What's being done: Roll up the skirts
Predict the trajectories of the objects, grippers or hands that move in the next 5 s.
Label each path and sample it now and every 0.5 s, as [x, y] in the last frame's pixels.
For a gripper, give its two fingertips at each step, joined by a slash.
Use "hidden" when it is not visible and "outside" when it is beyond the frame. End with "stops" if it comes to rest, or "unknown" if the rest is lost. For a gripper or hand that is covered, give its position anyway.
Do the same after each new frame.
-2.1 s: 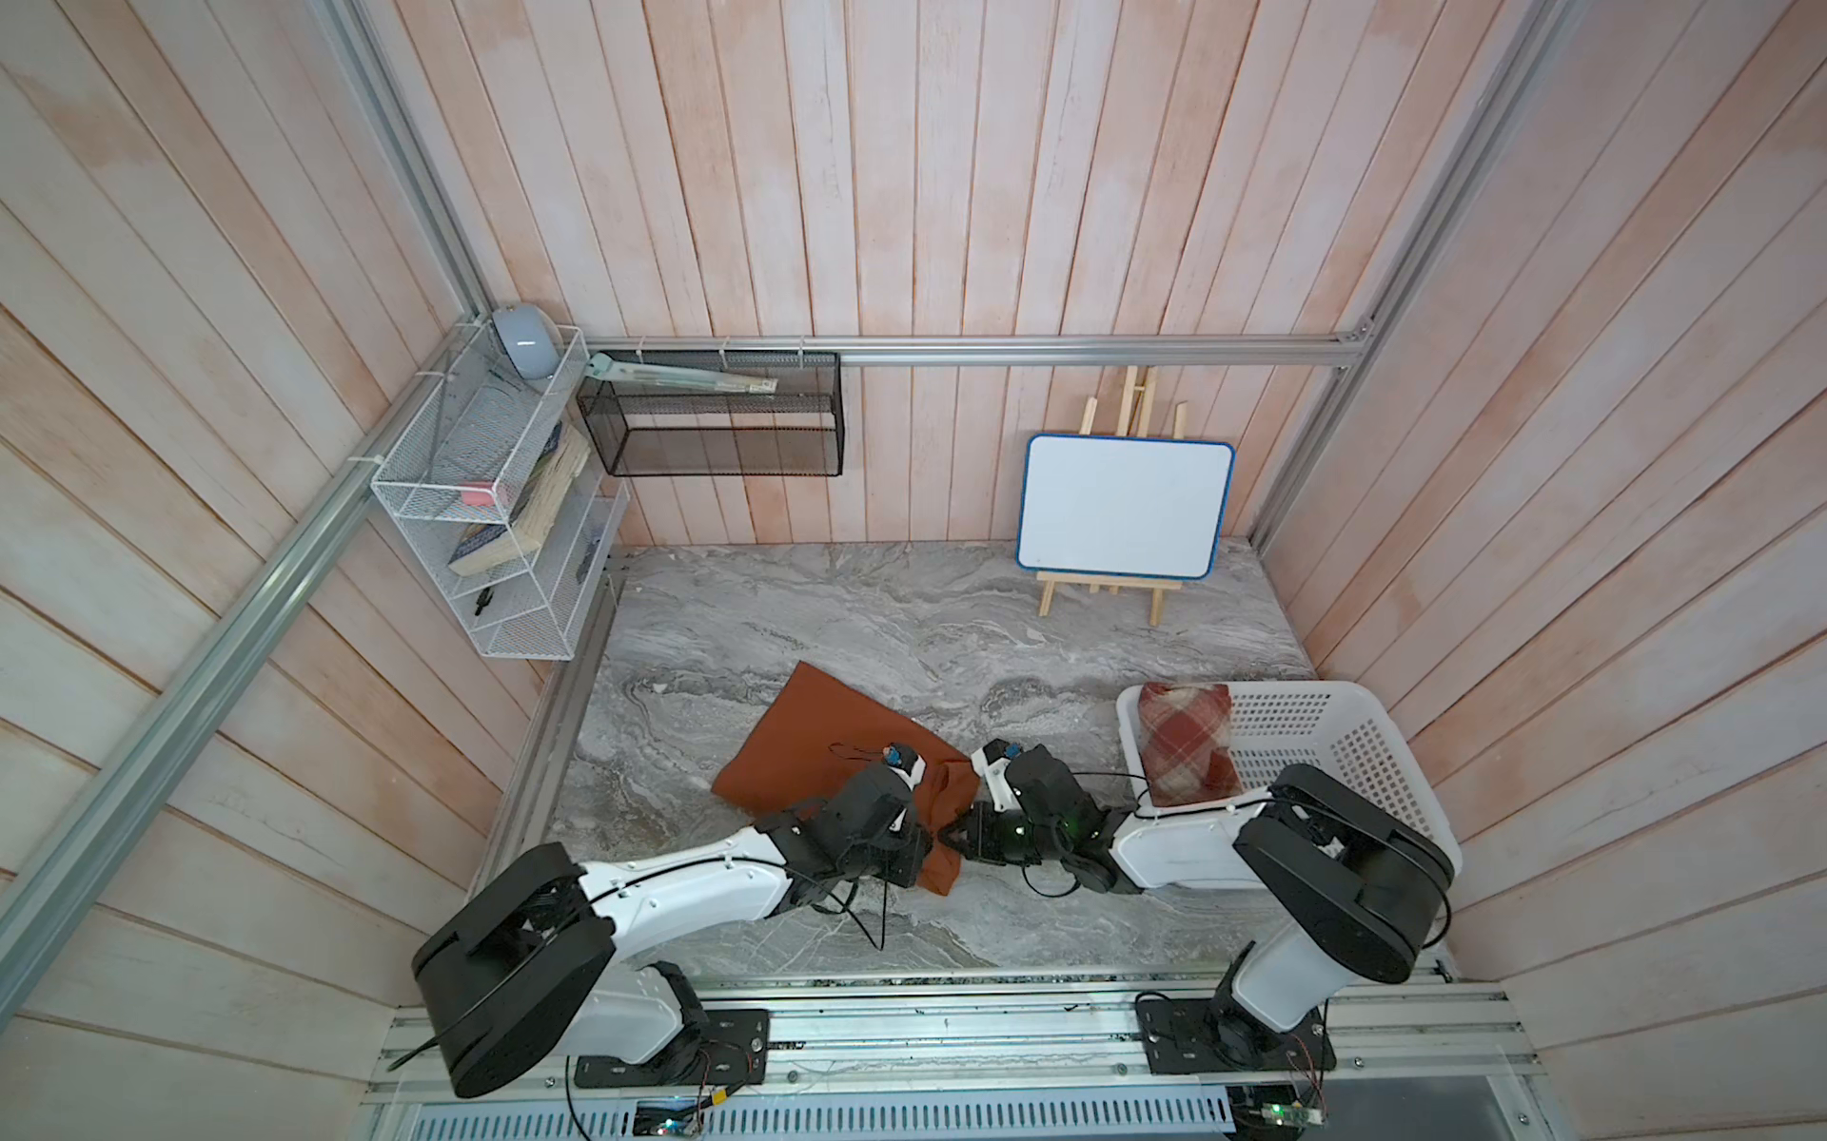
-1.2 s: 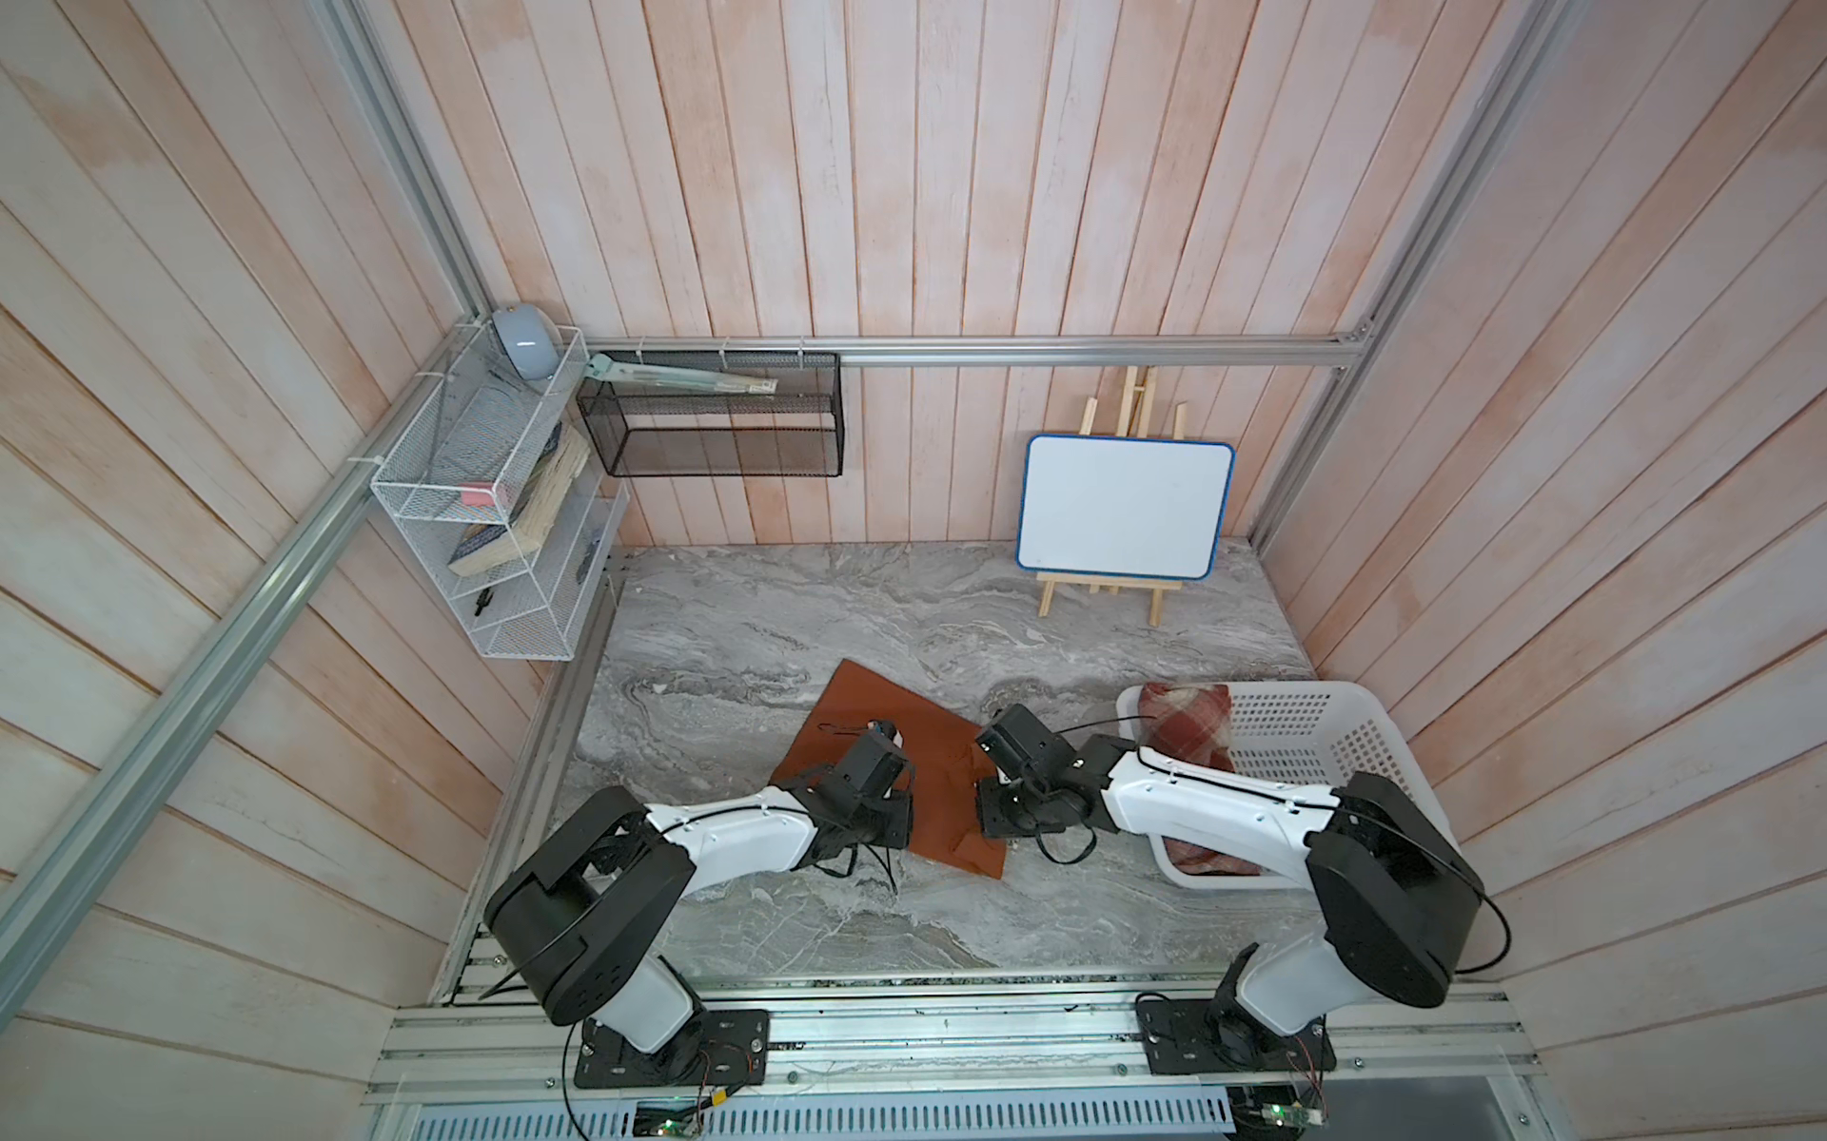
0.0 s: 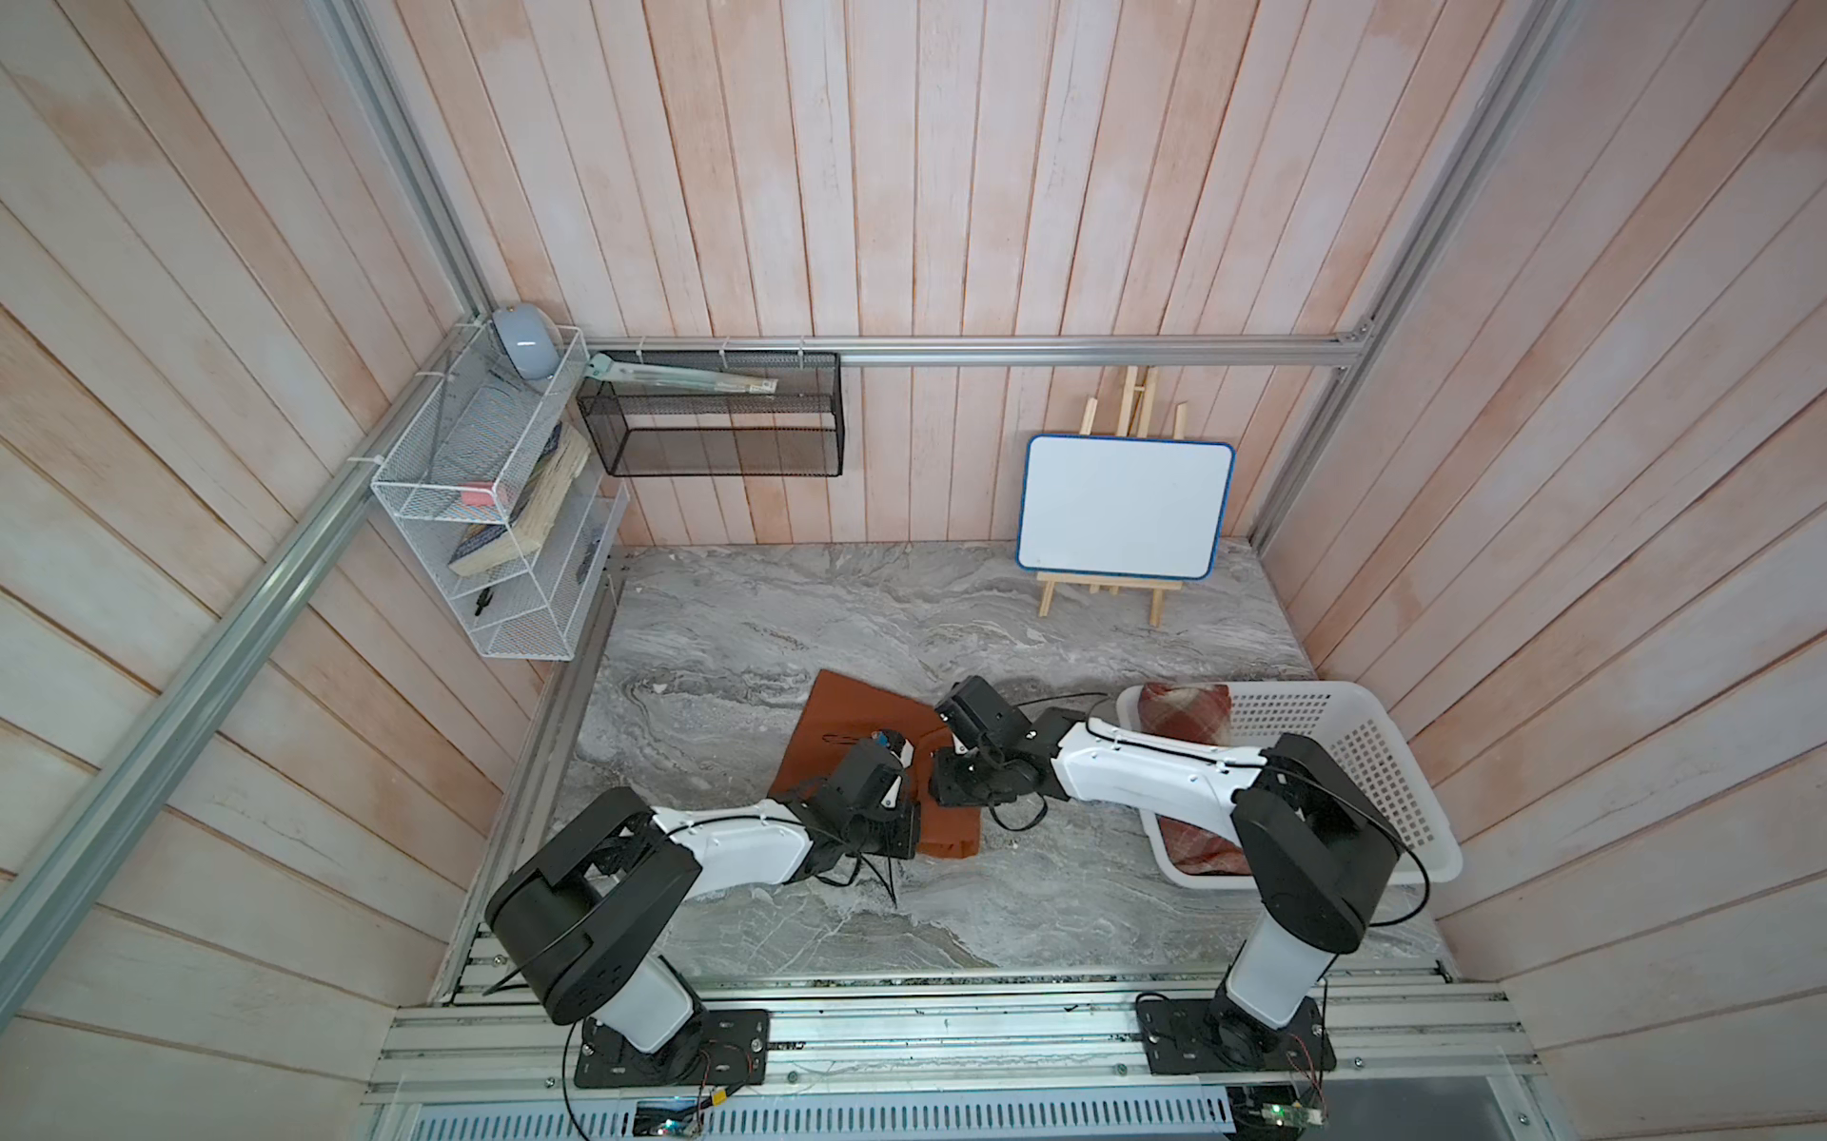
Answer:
robot's left gripper: [918, 829]/[920, 829] [880, 818]/[895, 819] [931, 832]/[936, 832] [941, 847]/[942, 847] [937, 836]/[938, 836] [931, 832]/[932, 832] [937, 834]/[937, 834] [882, 761]/[901, 755] [870, 798]/[878, 796] stops
robot's right gripper: [930, 788]/[951, 788] [927, 794]/[938, 794] [927, 793]/[939, 794] [930, 796]/[949, 796] [971, 769]/[1007, 770] [954, 795]/[986, 795] [951, 796]/[951, 796] [980, 801]/[982, 801] [964, 781]/[967, 781] [944, 771]/[947, 769] [906, 778]/[915, 773]

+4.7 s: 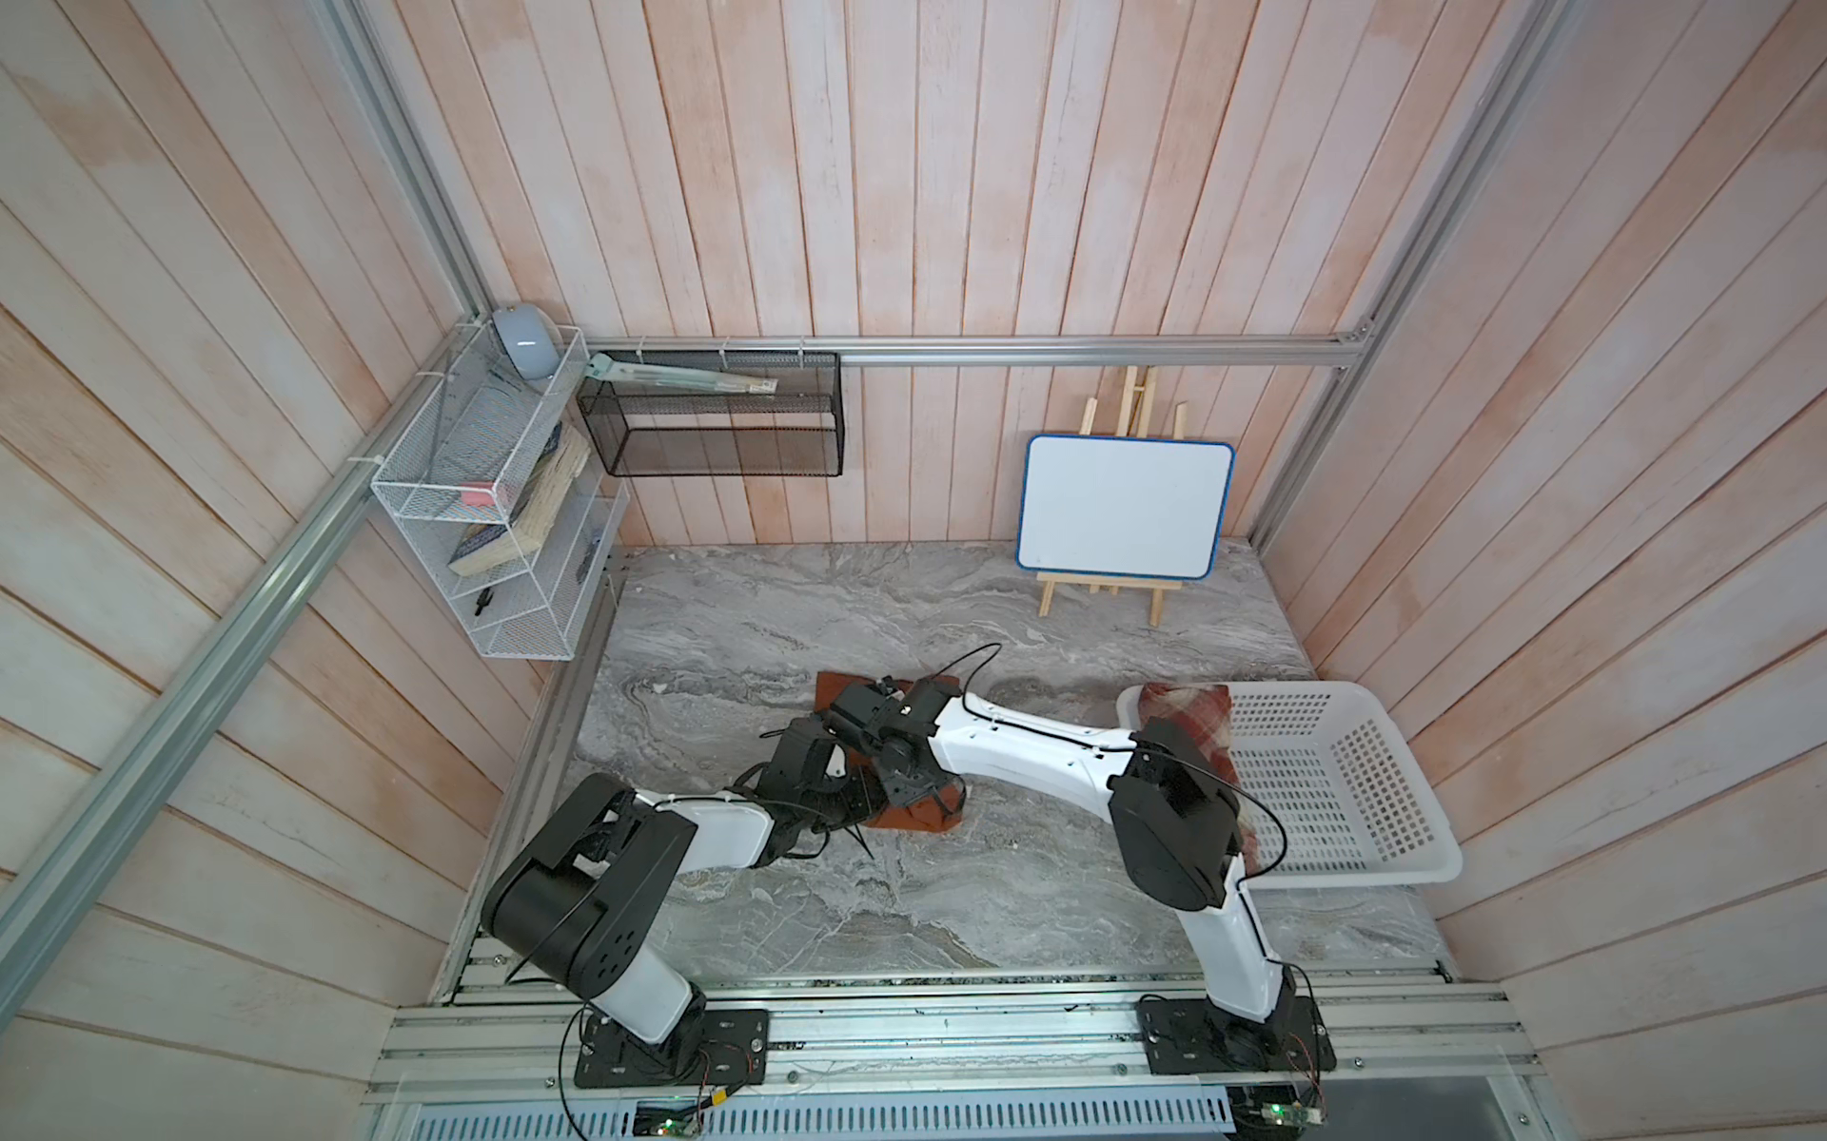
robot's left gripper: [884, 796]/[891, 794] [882, 805]/[888, 802] [877, 815]/[882, 813] [871, 823]/[874, 821] [843, 819]/[850, 814] [862, 805]/[869, 800] [872, 816]/[877, 812] [866, 824]/[868, 822] stops
robot's right gripper: [924, 773]/[927, 771] [897, 779]/[912, 773] [883, 766]/[904, 762] [862, 772]/[882, 769] [859, 786]/[878, 784] [857, 787]/[875, 787] [853, 789]/[869, 791] [866, 734]/[877, 737] [862, 754]/[866, 754] [864, 748]/[870, 750] [895, 676]/[915, 676]

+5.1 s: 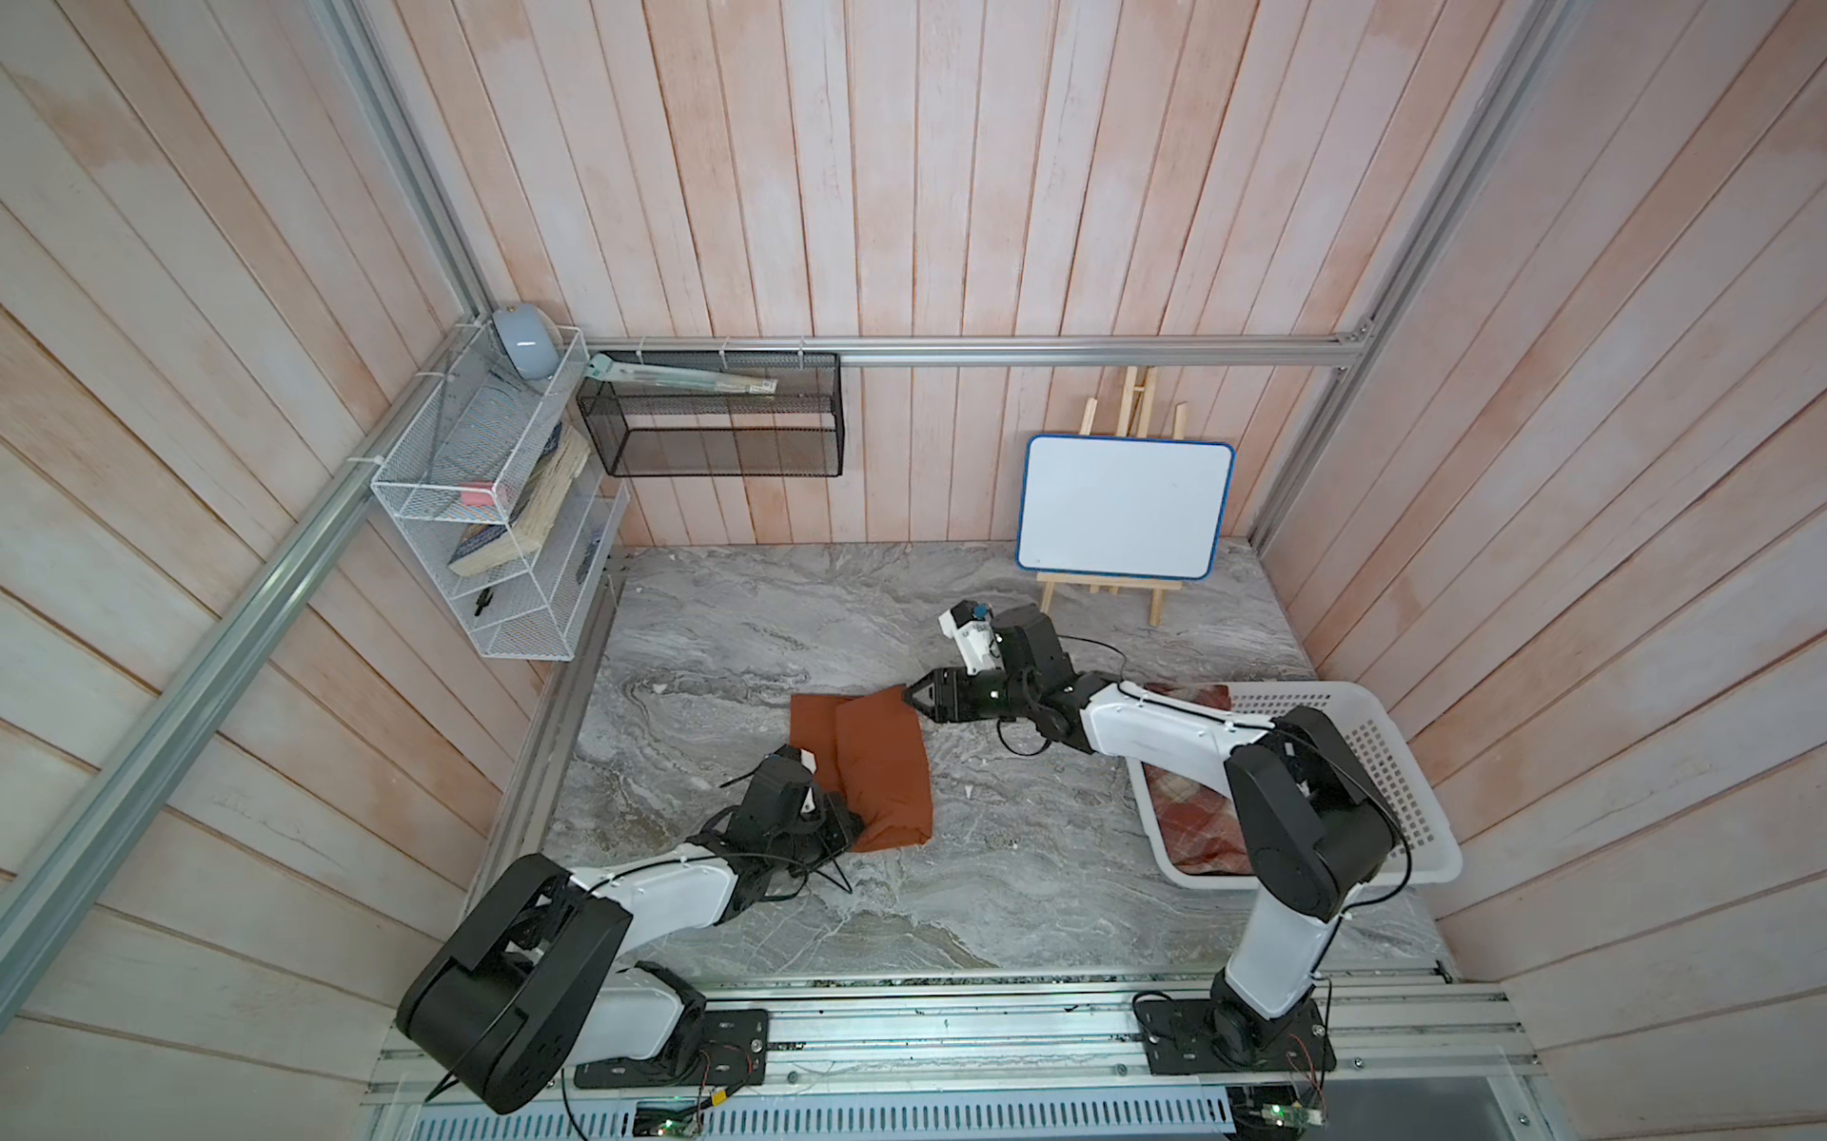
rust orange skirt: [862, 770] [862, 770] [865, 770] [886, 767] [902, 764] [896, 765] [879, 769] [864, 778] stops
robot's left gripper: [861, 825]/[862, 824] [860, 825]/[861, 824] [864, 822]/[865, 821] [840, 795]/[851, 788] [837, 820]/[843, 817] [864, 817]/[869, 814] [865, 826]/[869, 825] [860, 839]/[863, 837] [837, 859]/[851, 847] [810, 809]/[829, 792] [823, 784]/[835, 773]
robot's right gripper: [903, 697]/[928, 695] [909, 774]/[933, 769] [894, 808]/[901, 808] [908, 790]/[912, 790] [934, 797]/[939, 796] [916, 784]/[930, 778] [873, 782]/[890, 775] [839, 816]/[857, 807] [838, 830]/[857, 823] stops

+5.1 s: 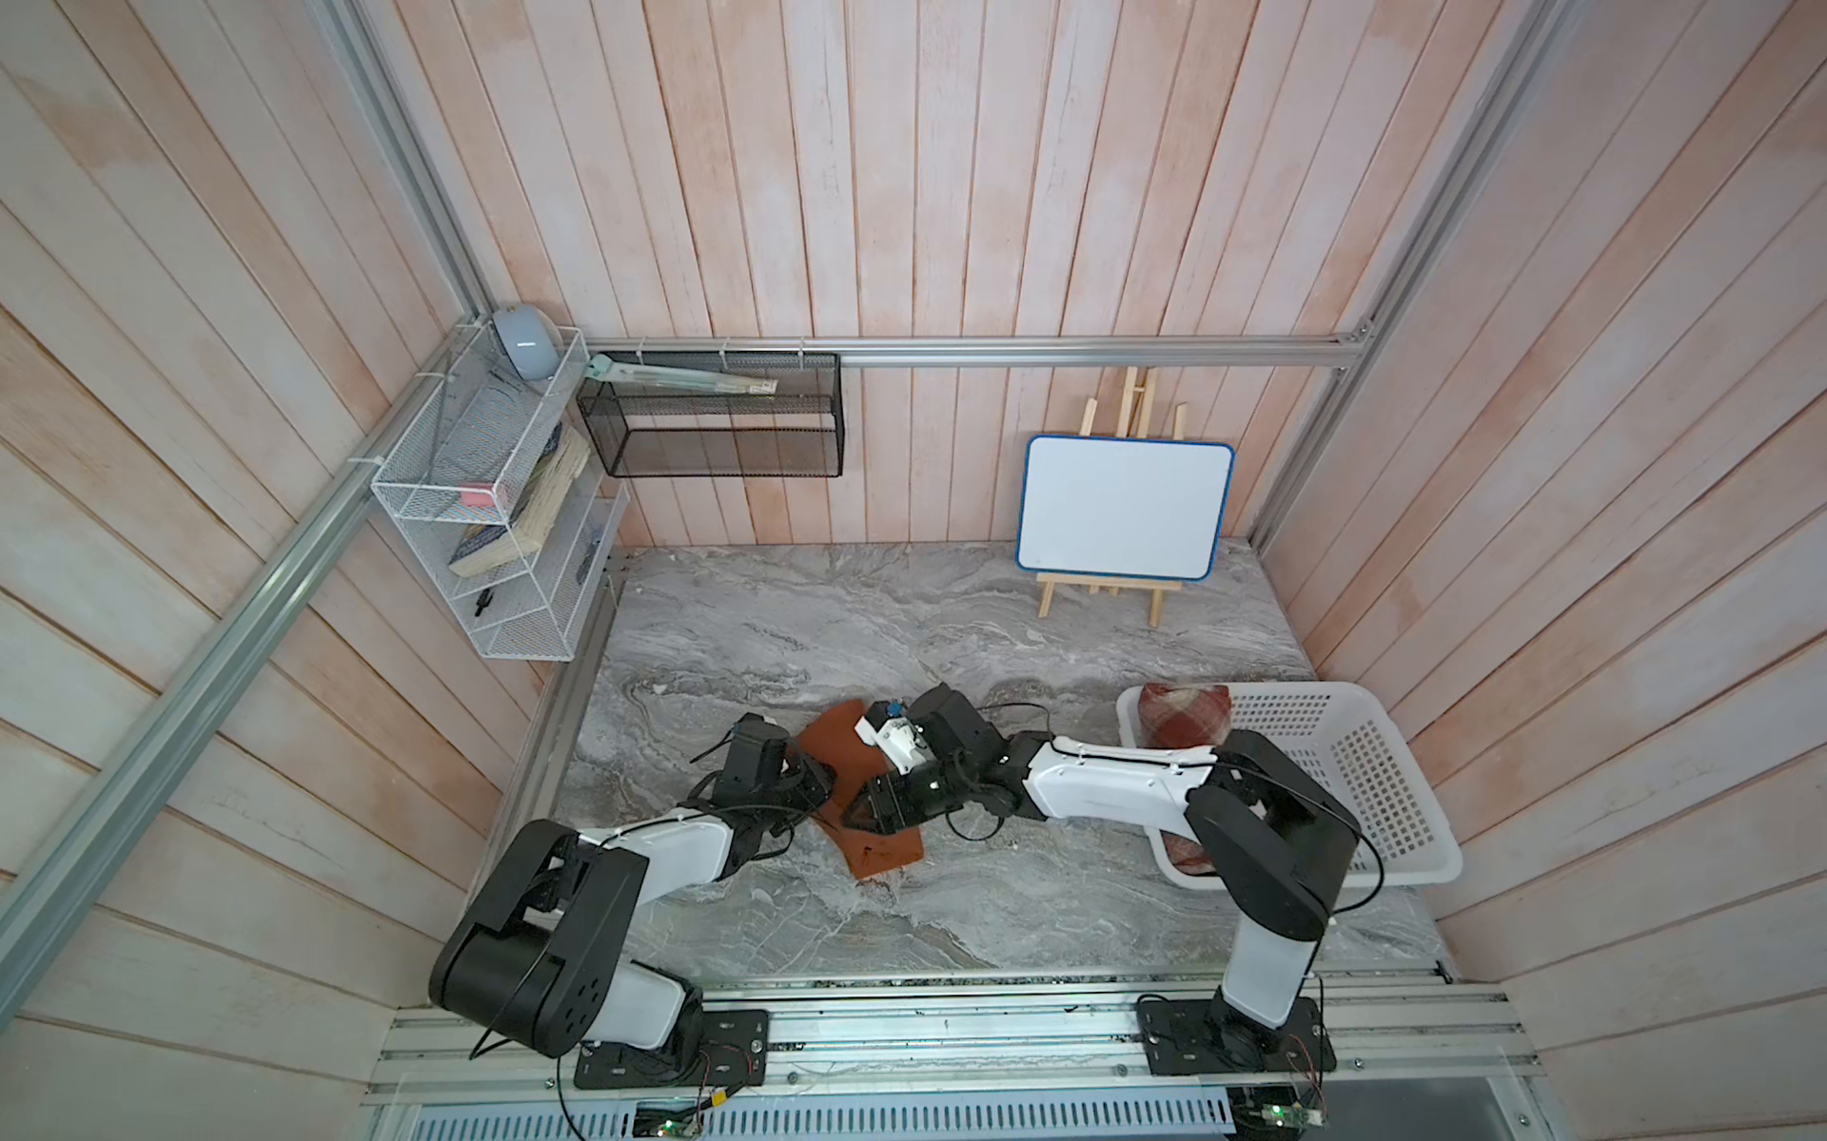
rust orange skirt: [859, 787] [852, 790] [850, 795] [848, 803] [854, 791] [915, 742] [1062, 625] [1133, 608] [1135, 611] [1128, 618] [1082, 628]
white plastic basket: [1287, 782] [1287, 782] [1287, 782] [1287, 782] [1287, 782] [1287, 782] [1287, 782] [1287, 782] [1274, 788] [1219, 791] [1074, 761]
red plaid skirt: [1196, 779] [1196, 779] [1196, 779] [1196, 779] [1196, 779] [1196, 779] [1196, 779] [1196, 779] [1187, 780] [1140, 776] [1001, 754]
robot's left gripper: [822, 782]/[833, 773] [819, 795]/[828, 788] [821, 799]/[830, 793] [830, 792]/[835, 788] [817, 761]/[844, 747] [802, 730]/[831, 715] [924, 779]/[952, 767] [1099, 776]/[1125, 767] [1152, 796]/[1161, 794] [1088, 769]/[1093, 768] [916, 774]/[922, 773]
robot's right gripper: [842, 820]/[866, 812] [885, 789]/[915, 782] [862, 809]/[884, 799] [850, 819]/[851, 818] [856, 798]/[860, 797] [892, 778]/[896, 776] [1046, 639]/[1052, 639] [1111, 620]/[1118, 621] [1112, 625]/[1120, 626] [1112, 630]/[1119, 631] [1069, 644]/[1076, 643]

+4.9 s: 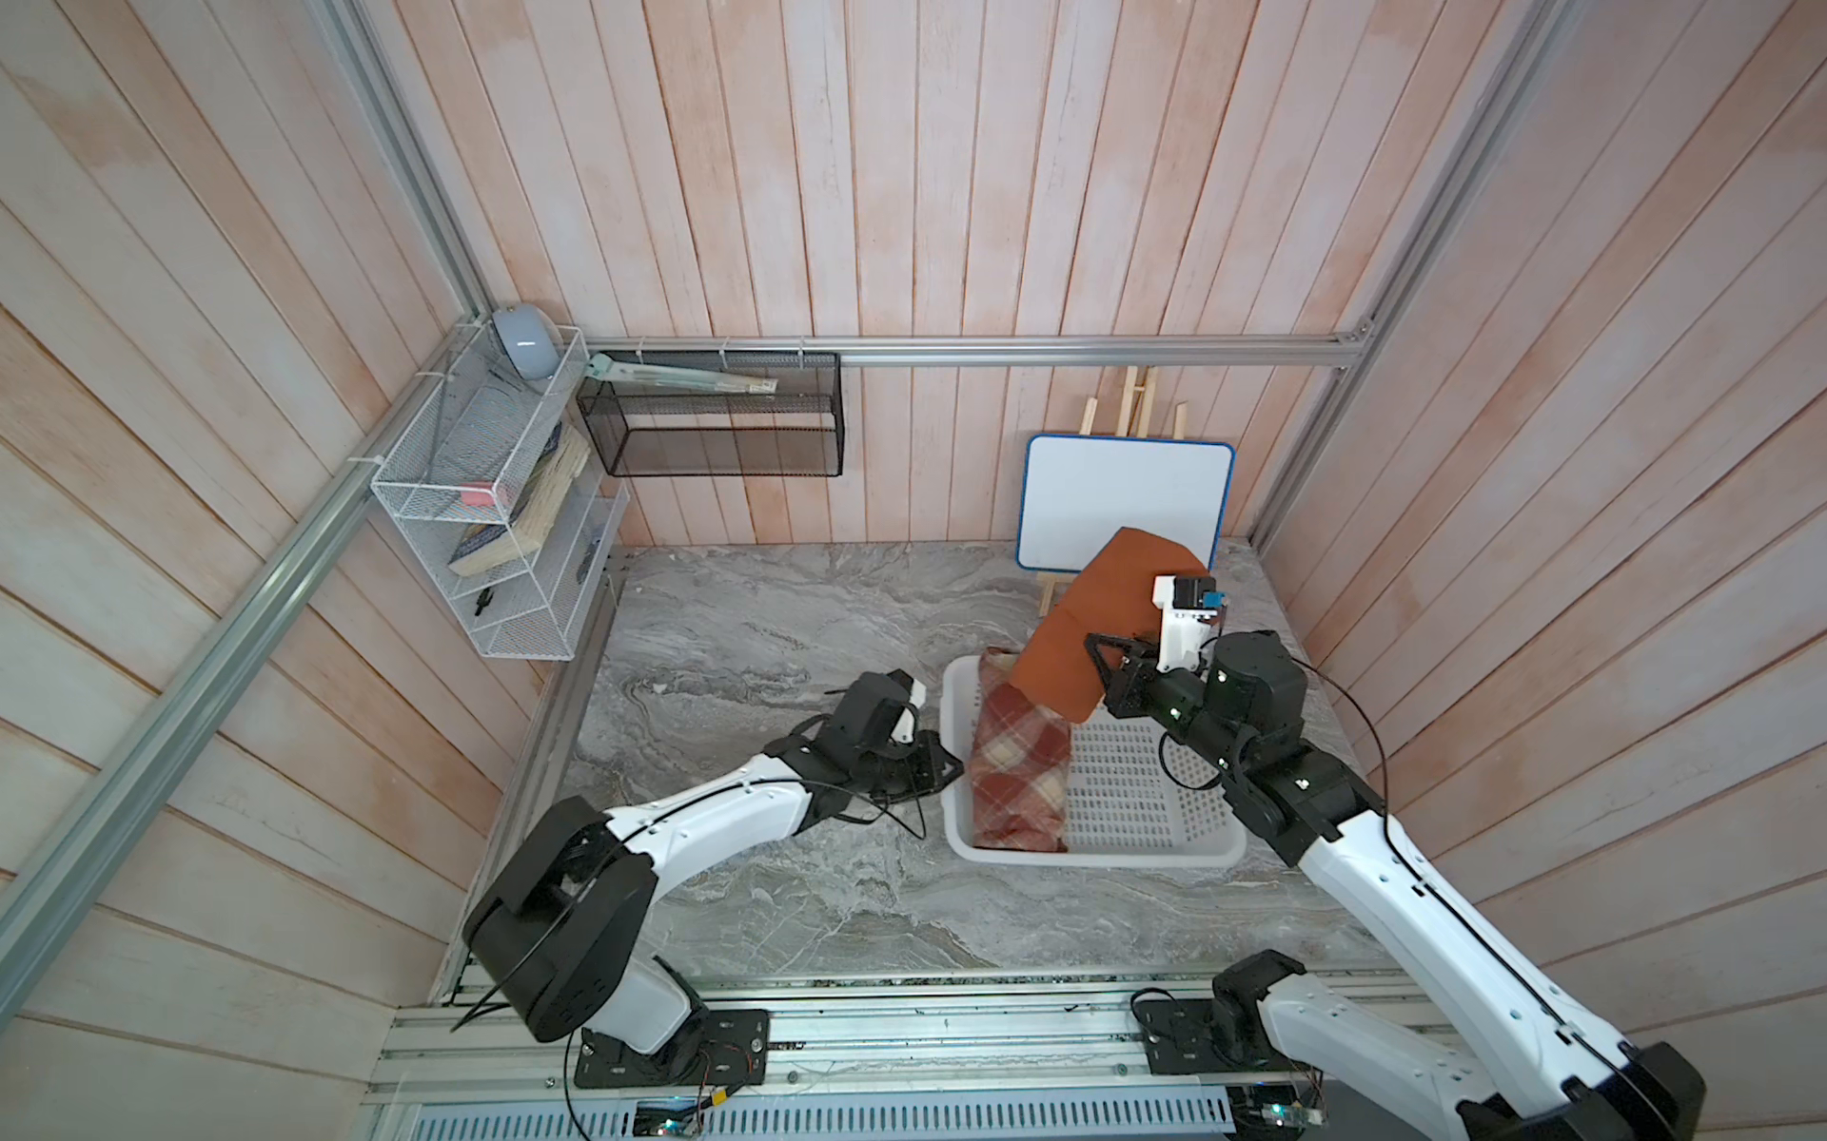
rust orange skirt: [1105, 625] [993, 642] [984, 730] [987, 733] [984, 723] stops
white plastic basket: [1093, 762] [996, 759] [976, 752] [959, 737] [957, 723] stops
red plaid skirt: [1019, 753] [928, 756] [912, 749] [899, 731] [898, 717] stops
robot's left gripper: [955, 771]/[961, 770] [860, 780]/[866, 778] [837, 769]/[843, 767] [824, 757]/[830, 755] [827, 739]/[833, 737] [802, 726]/[824, 719] [766, 708]/[830, 689] [692, 671]/[766, 663] [653, 734]/[726, 720] [639, 692]/[711, 677] [647, 695]/[718, 682]
robot's right gripper: [1089, 638]/[1096, 638] [991, 660]/[994, 658] [986, 741]/[989, 741] [990, 747]/[995, 748] [993, 742]/[1007, 743] [1003, 722]/[1039, 718] [1017, 694]/[1058, 689] [1085, 648]/[1161, 640] [1159, 685]/[1233, 684] stops

